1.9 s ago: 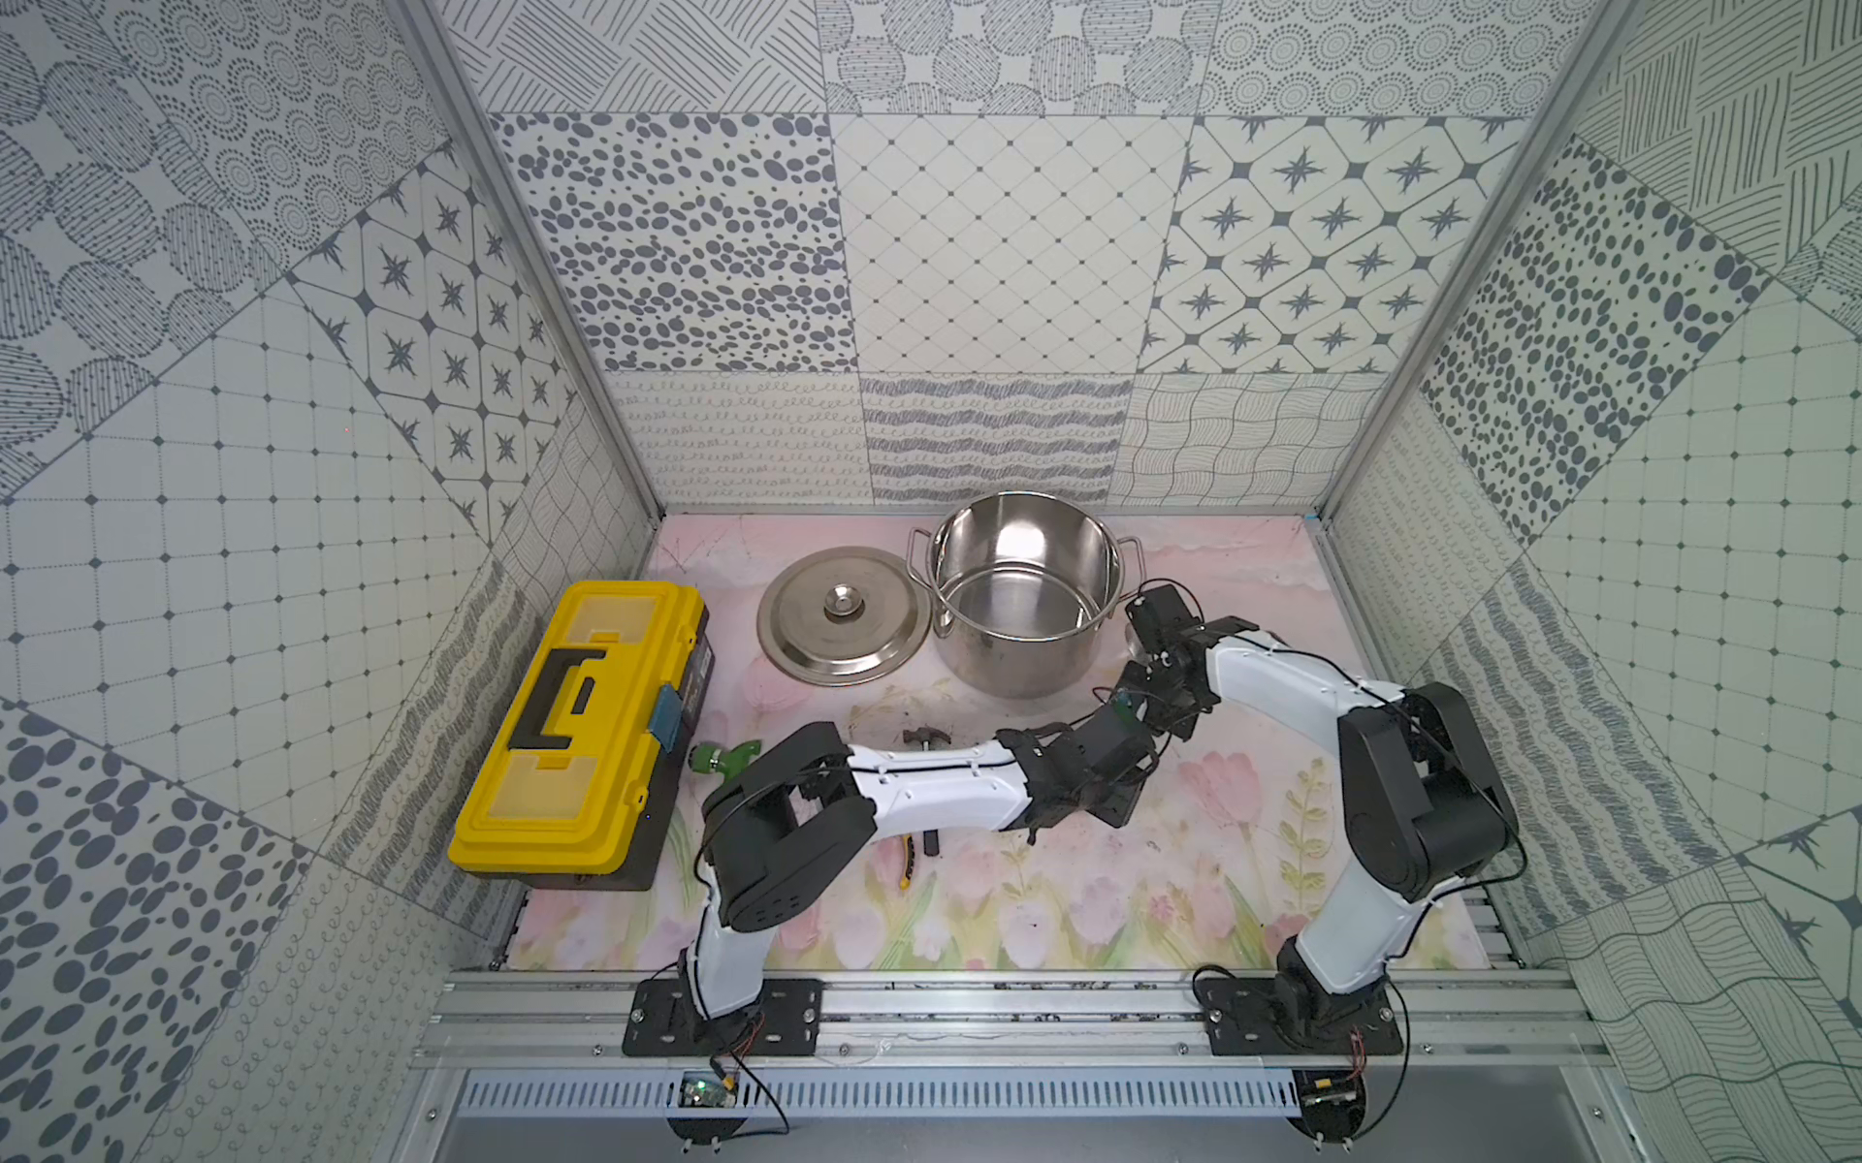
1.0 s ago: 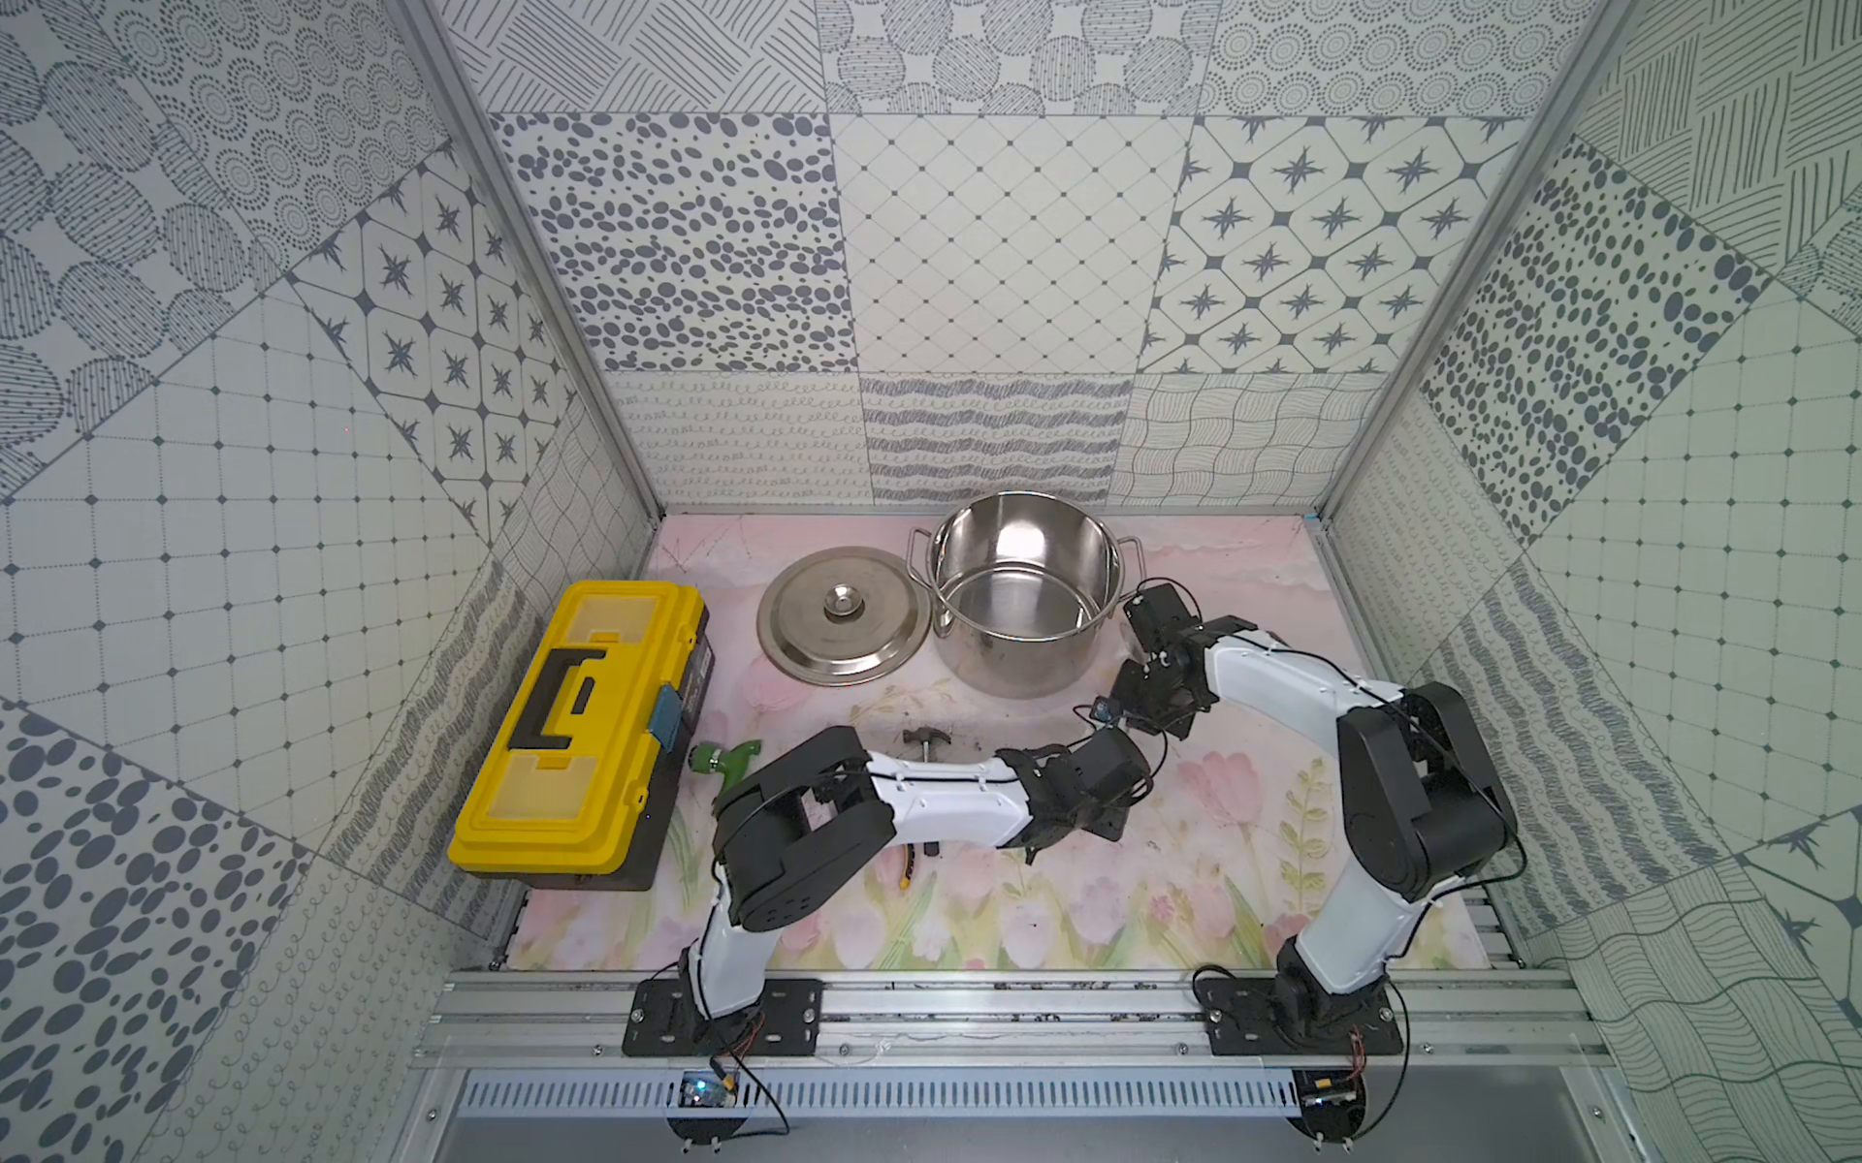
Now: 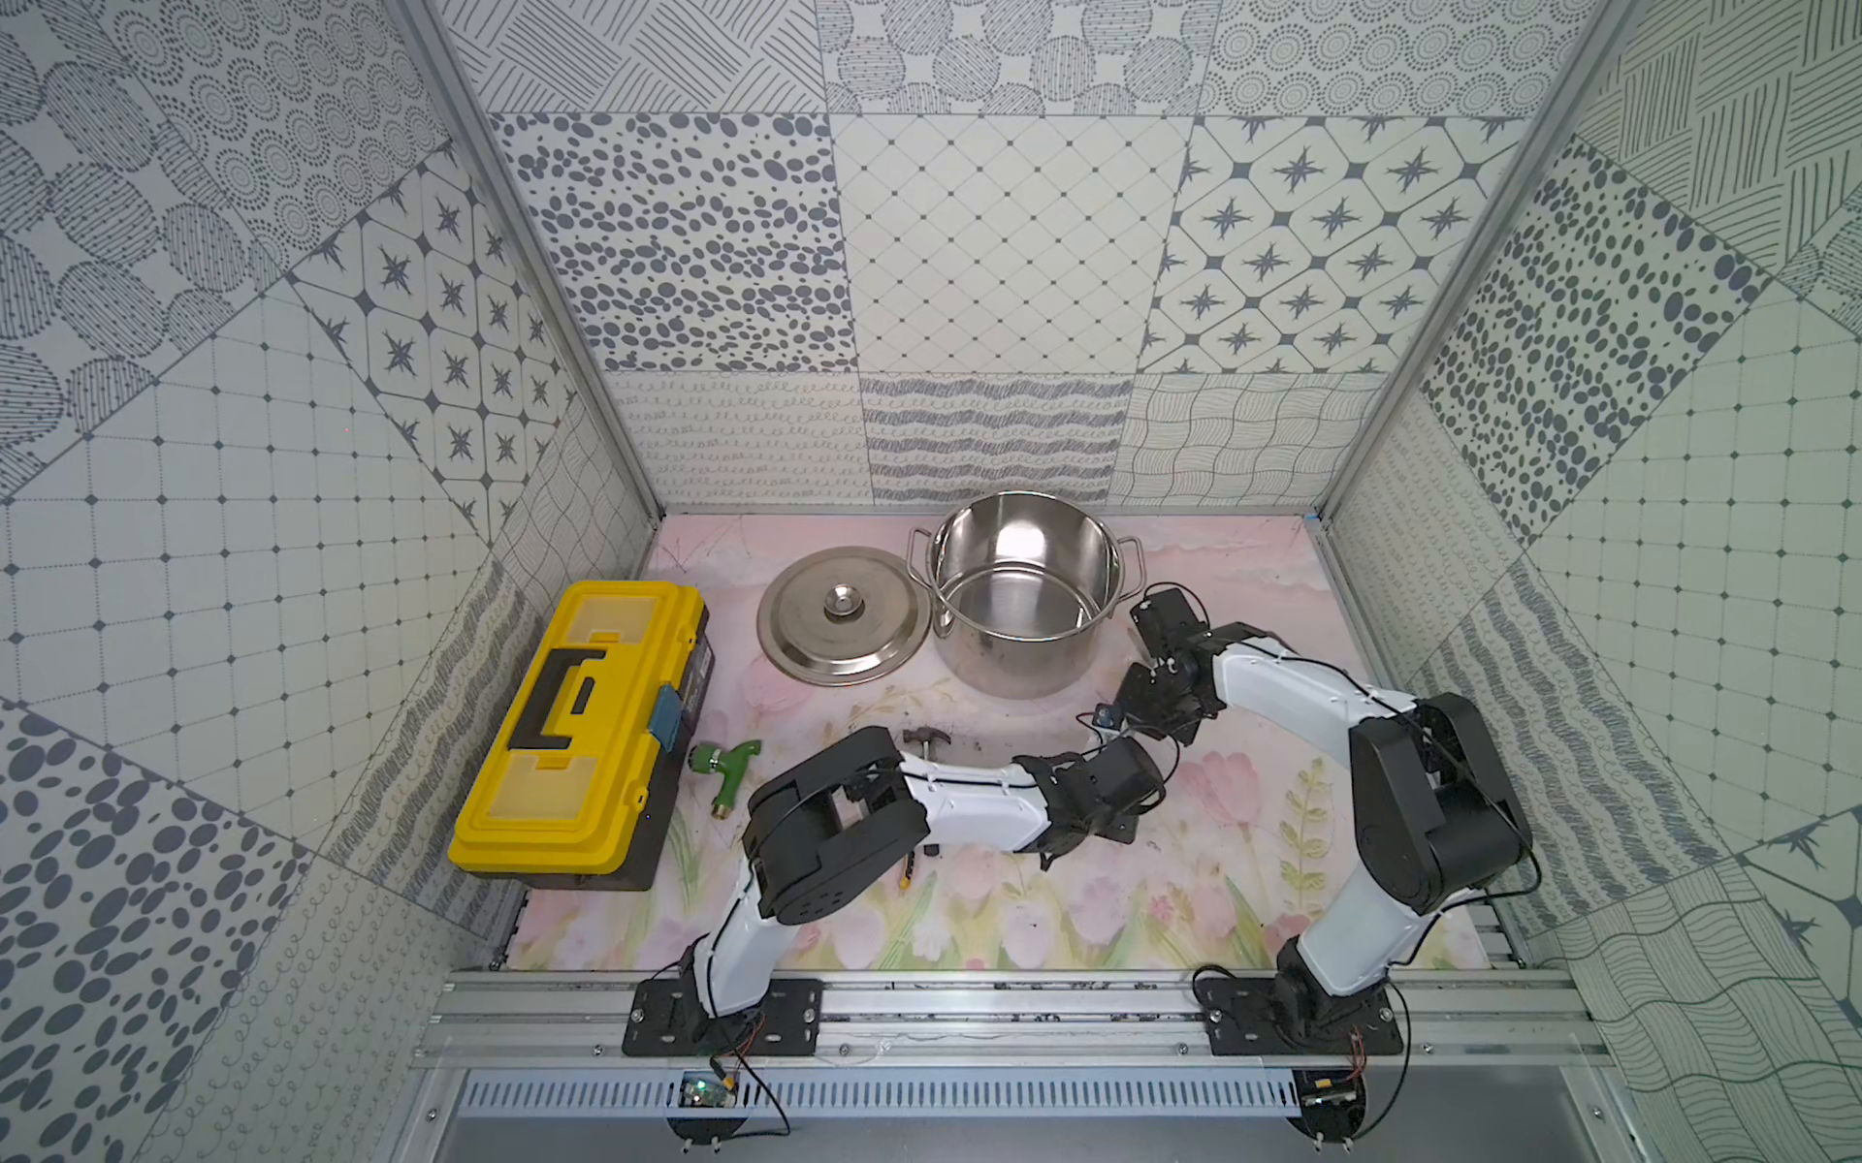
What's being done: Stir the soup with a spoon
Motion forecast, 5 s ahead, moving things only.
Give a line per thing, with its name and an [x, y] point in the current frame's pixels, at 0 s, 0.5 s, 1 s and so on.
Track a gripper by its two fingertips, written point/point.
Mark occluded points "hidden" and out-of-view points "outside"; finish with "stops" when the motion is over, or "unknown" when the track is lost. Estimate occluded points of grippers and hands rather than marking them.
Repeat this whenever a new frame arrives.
steel ladle: hidden hidden hidden [1112, 515] [1049, 507] [1033, 491] [1044, 494] [1042, 488] [1063, 532] [1027, 576] [1012, 582]
left gripper: [1137, 779]/[1120, 765] [1146, 765]/[1132, 750] [1134, 679]/[1126, 665] [1108, 616]/[1106, 603] [1065, 587]/[1062, 575] [1050, 567]/[1047, 555] [1056, 576]/[1053, 564] [1059, 581]/[1053, 561] [973, 560]/[993, 502] [947, 542]/[967, 482] [939, 536]/[959, 479]
right gripper: [1123, 709]/[1155, 730] [1167, 643]/[1187, 675] [1158, 568]/[1187, 615] [1135, 520]/[1170, 576] [1091, 511]/[1126, 571] [1047, 520]/[1076, 564] [1039, 520]/[1068, 561] [1039, 526]/[1053, 547] [1059, 542]/[1065, 559] [1013, 576]/[1019, 589] [993, 579]/[998, 591]

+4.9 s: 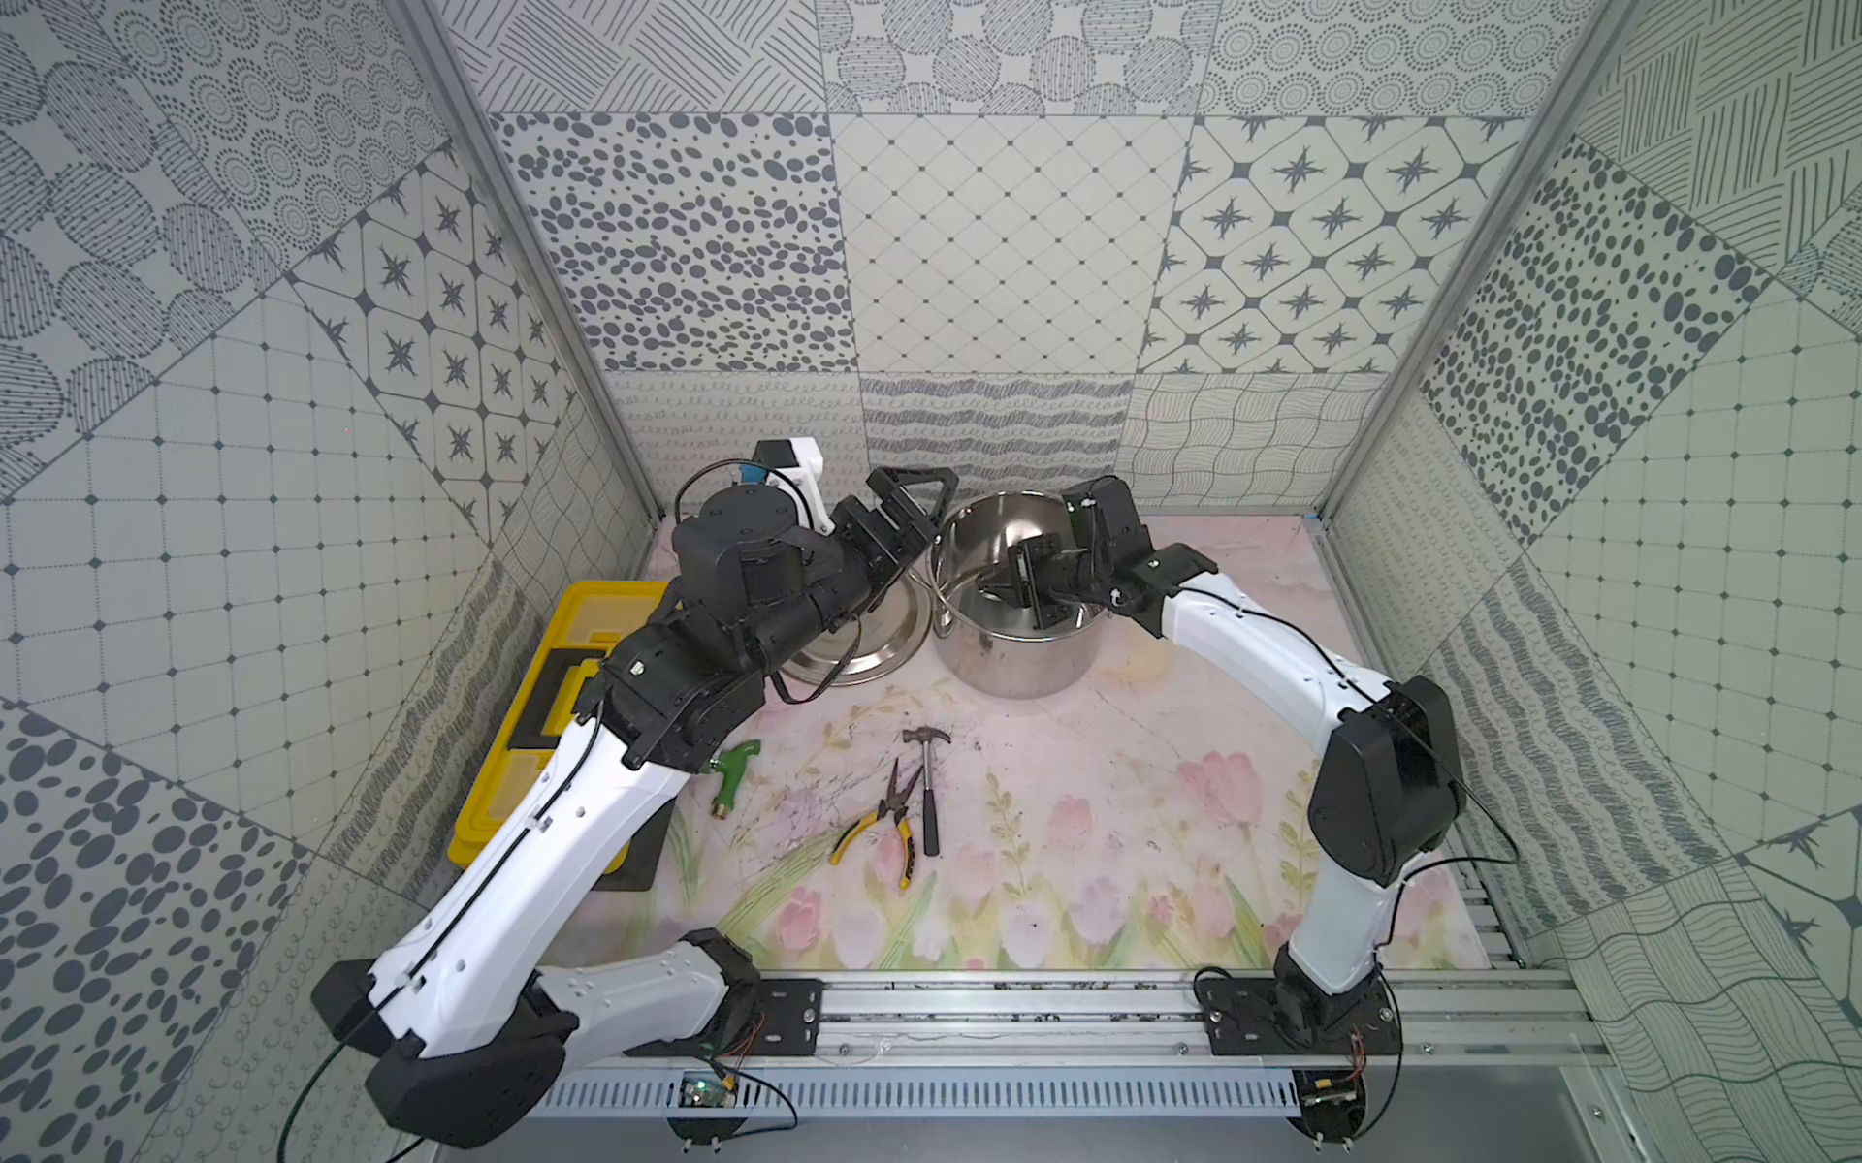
steel ladle: [1007, 581] [1036, 585] [1058, 587] [1055, 586] [1052, 585] [1023, 597] [995, 588] [1026, 580] [1020, 581] [984, 576] [985, 576]
left gripper: [937, 535]/[957, 477] [946, 540]/[967, 487] [956, 543]/[974, 494] [966, 542]/[970, 494] [975, 541]/[966, 494] [985, 539]/[965, 493] [980, 543]/[959, 497] [975, 547]/[956, 502] [970, 538]/[951, 494] stops
right gripper: [986, 579]/[992, 590] [1020, 580]/[1024, 592] [1047, 581]/[1050, 593] [1042, 580]/[1045, 592] [1038, 579]/[1041, 591] [1008, 592]/[1011, 603] [977, 582]/[980, 594] [1008, 574]/[1011, 586] [1000, 575]/[1003, 586] [960, 570]/[963, 581] [961, 570]/[964, 581]

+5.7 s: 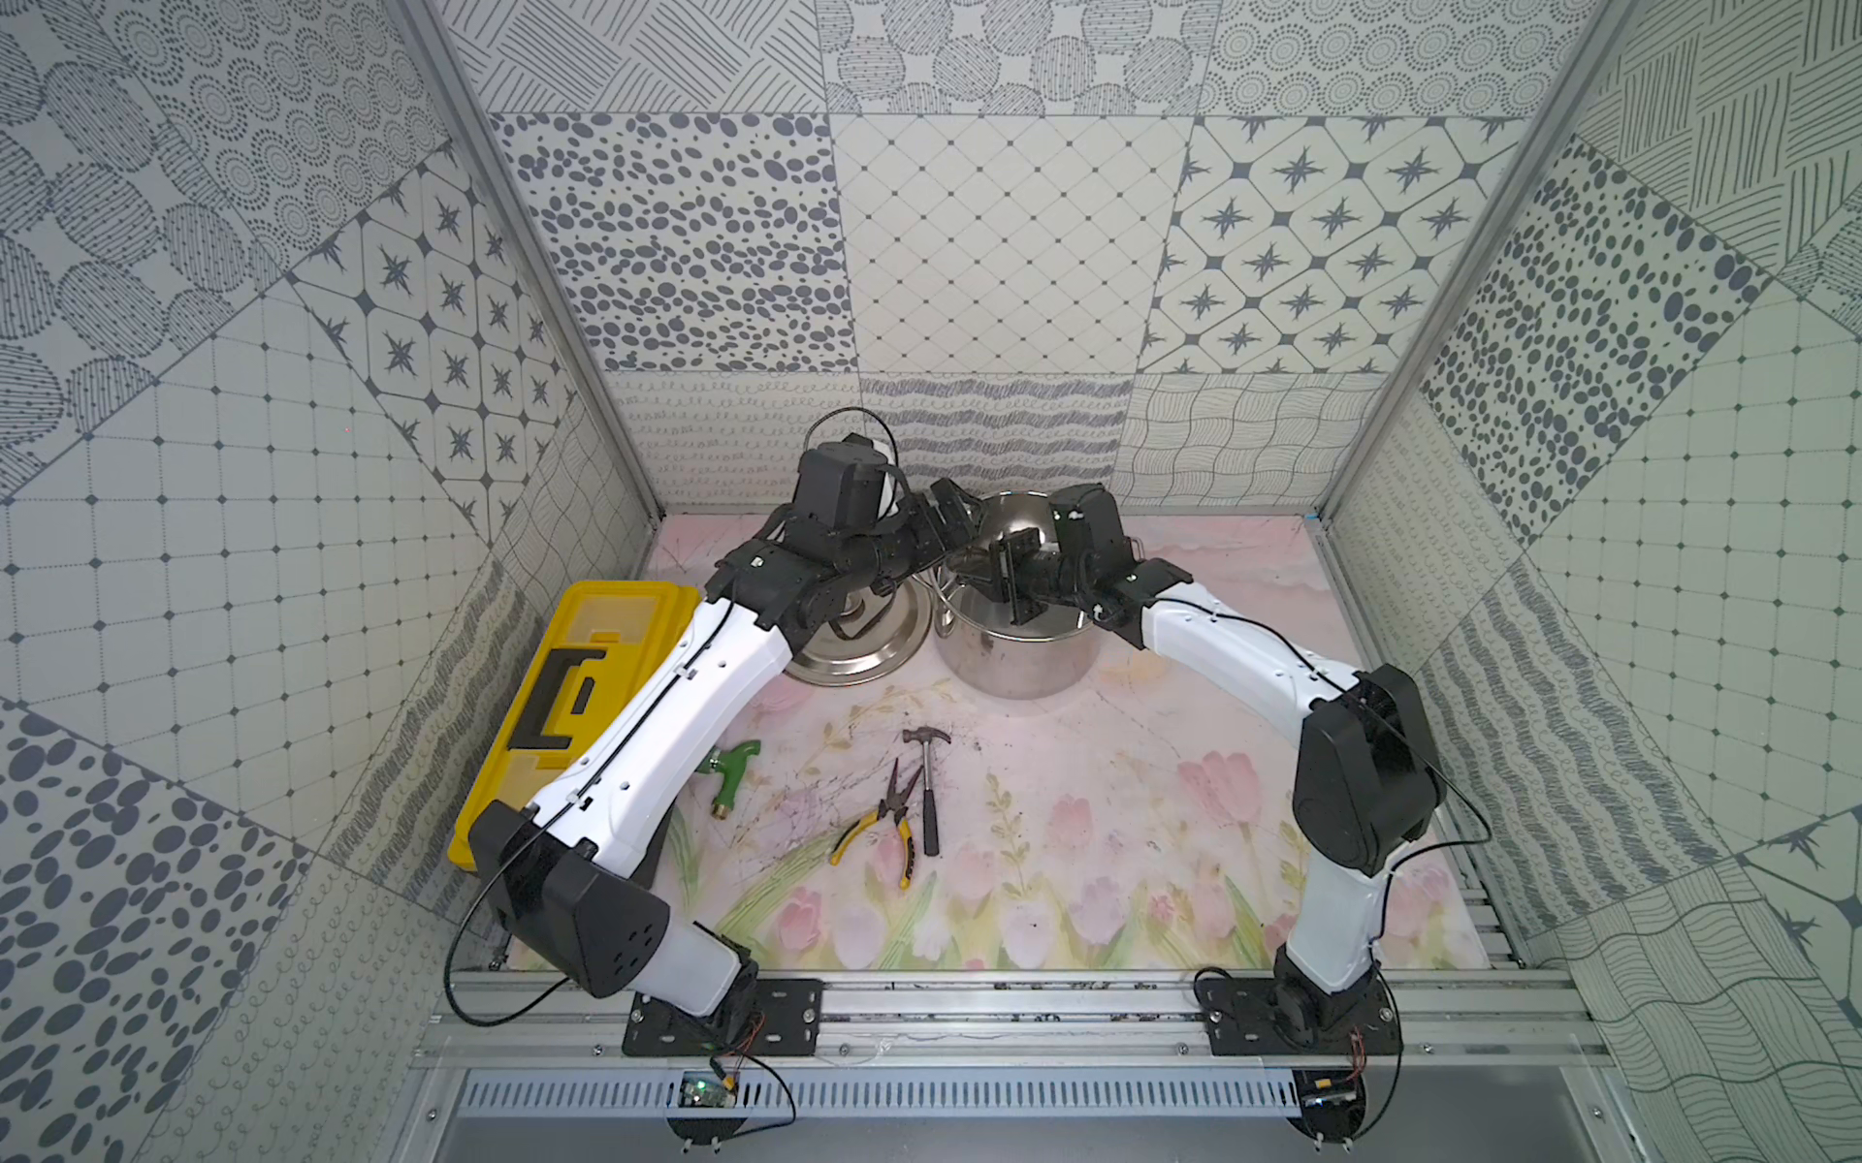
steel ladle: [986, 576] [1047, 578] [1017, 604] [1030, 592] [1042, 575] [986, 587] [1028, 586] [1049, 591] [997, 607] [1002, 570] [992, 586]
right gripper: [963, 570]/[966, 581] [1031, 575]/[1034, 586] [1003, 604]/[1006, 615] [1015, 590]/[1018, 602] [1028, 573]/[1031, 584] [975, 587]/[978, 599] [1018, 587]/[1021, 599] [1039, 595]/[1042, 607] [984, 613]/[987, 625] [984, 568]/[987, 579] [973, 585]/[976, 597]

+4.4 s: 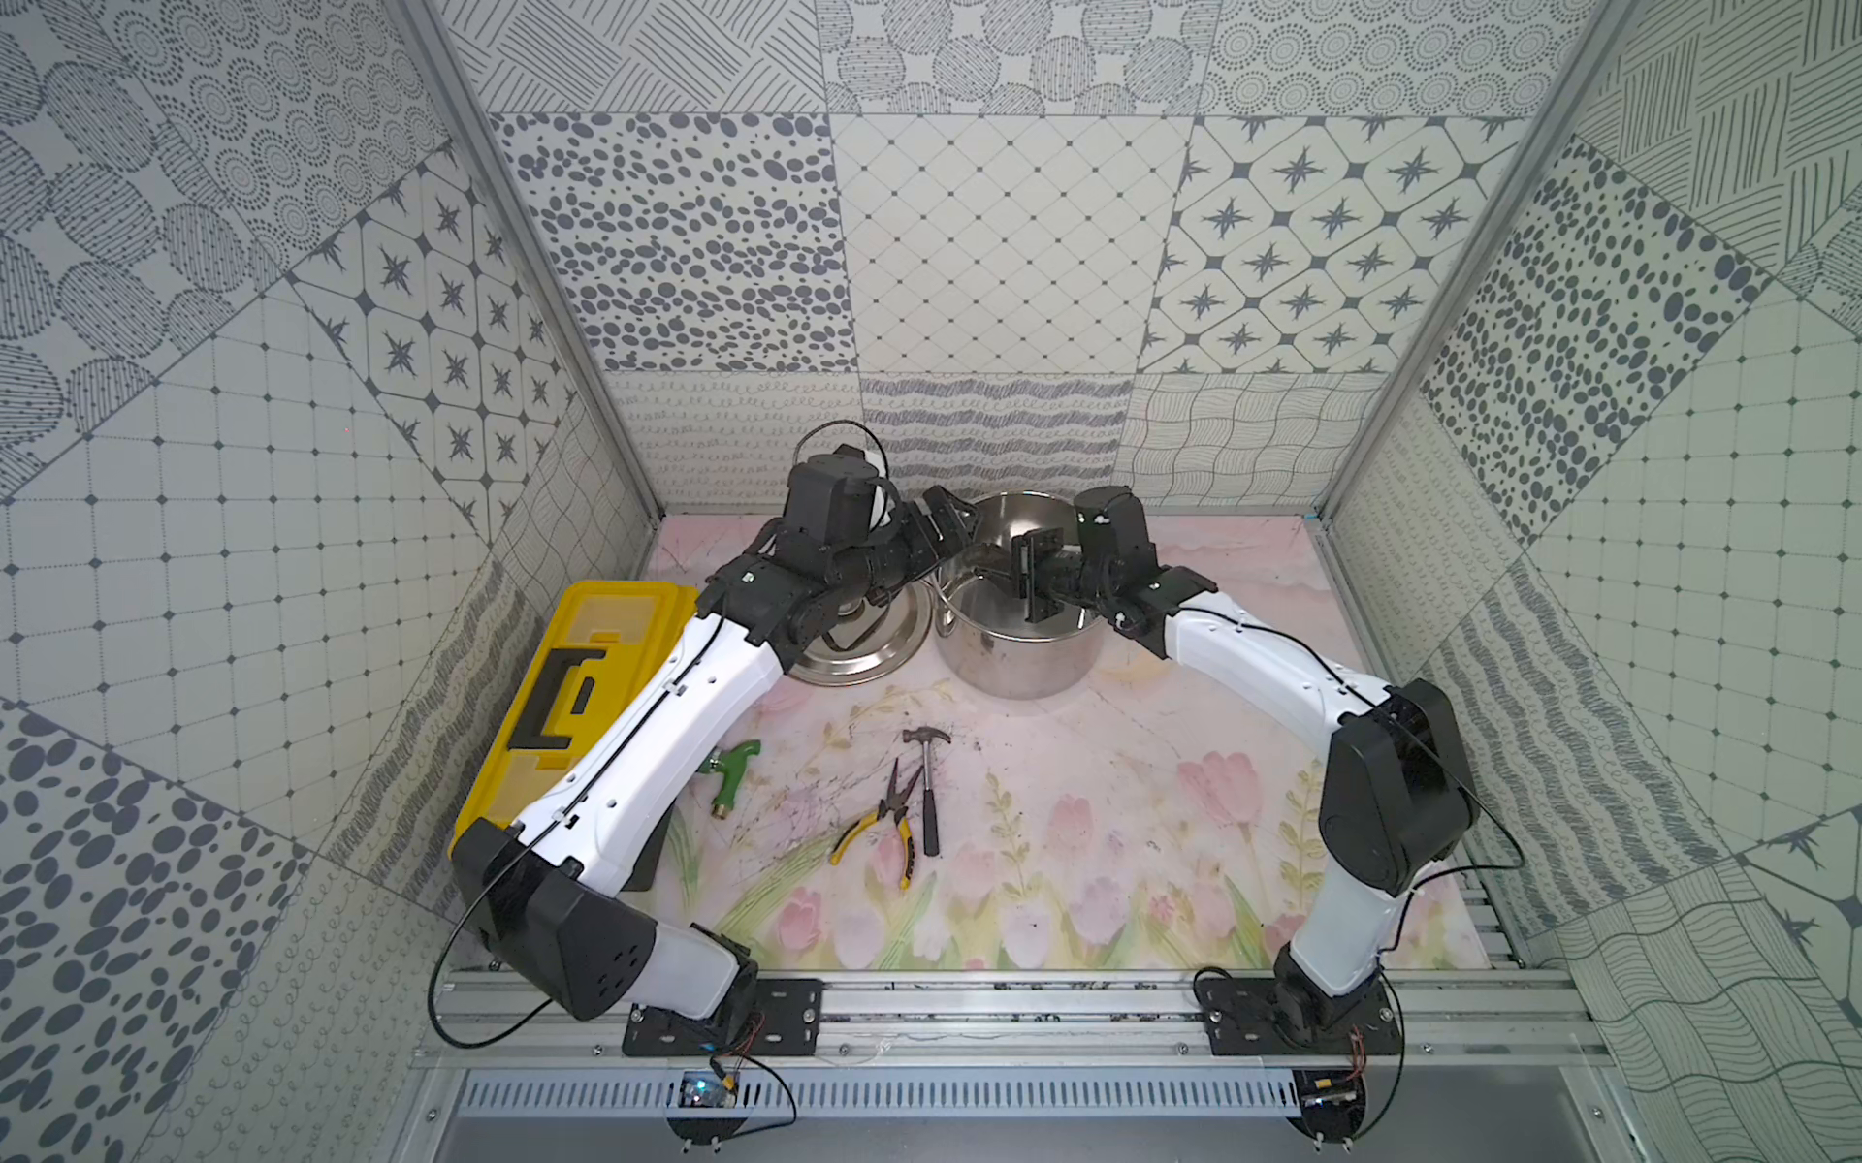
steel ladle: [1004, 567] [994, 583] [991, 597] [1017, 602] [1027, 584] [1046, 575] [1115, 631] [1185, 687] [1199, 698] stops
left gripper: [972, 535]/[949, 491] [975, 533]/[952, 490] [978, 532]/[954, 488] [978, 532]/[954, 487] [978, 531]/[954, 486] [975, 533]/[952, 490] [970, 543]/[946, 501] [964, 553]/[941, 512] [931, 594]/[912, 551] [892, 643]/[878, 597] [852, 692]/[844, 642]
right gripper: [986, 564]/[989, 576] [975, 582]/[978, 593] [973, 598]/[976, 610] [1007, 608]/[1010, 619] [1022, 593]/[1025, 604] [1043, 587]/[1051, 597] [1111, 650]/[1133, 657] [1179, 714]/[1214, 718] [1188, 711]/[1226, 714] [1182, 691]/[1219, 694] [1175, 672]/[1213, 675]

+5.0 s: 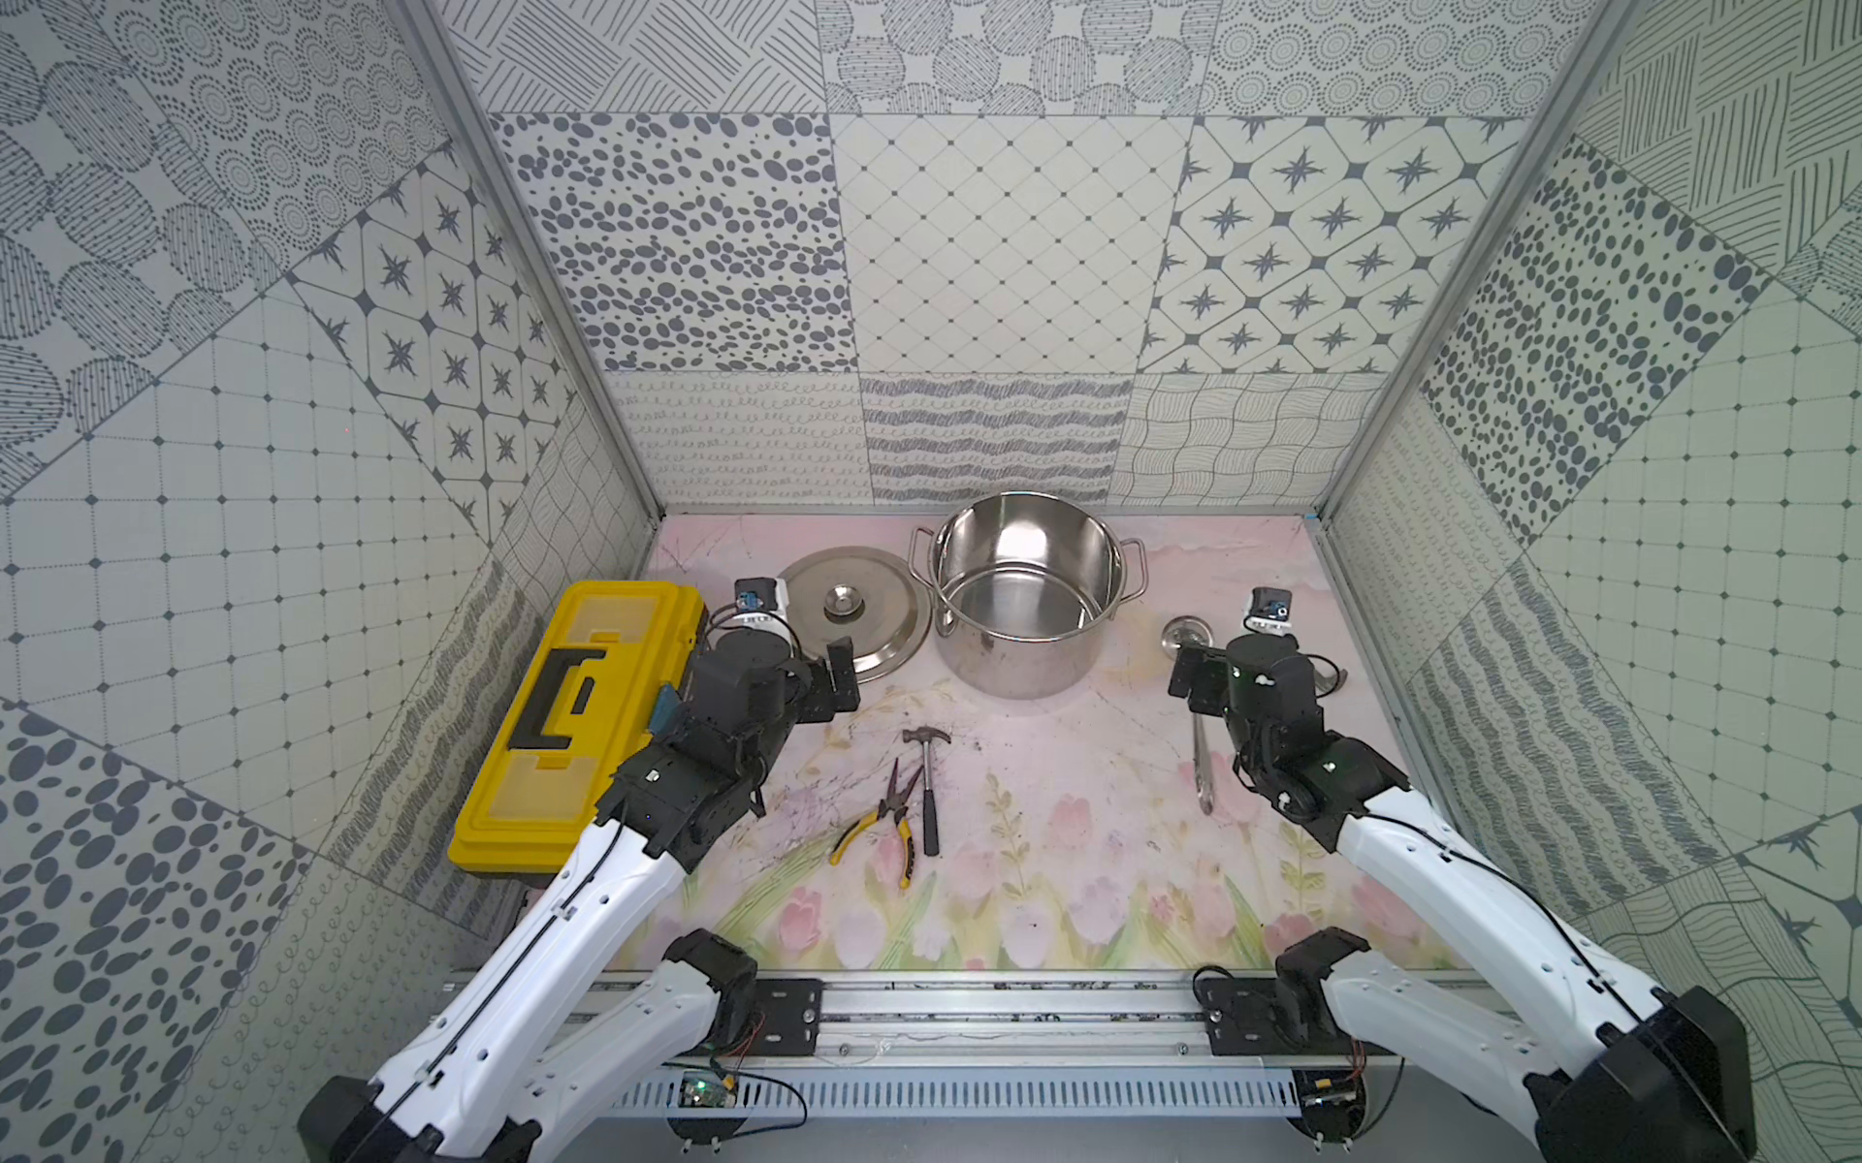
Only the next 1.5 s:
left gripper: [852, 692]/[844, 643] [823, 721]/[822, 689] stops

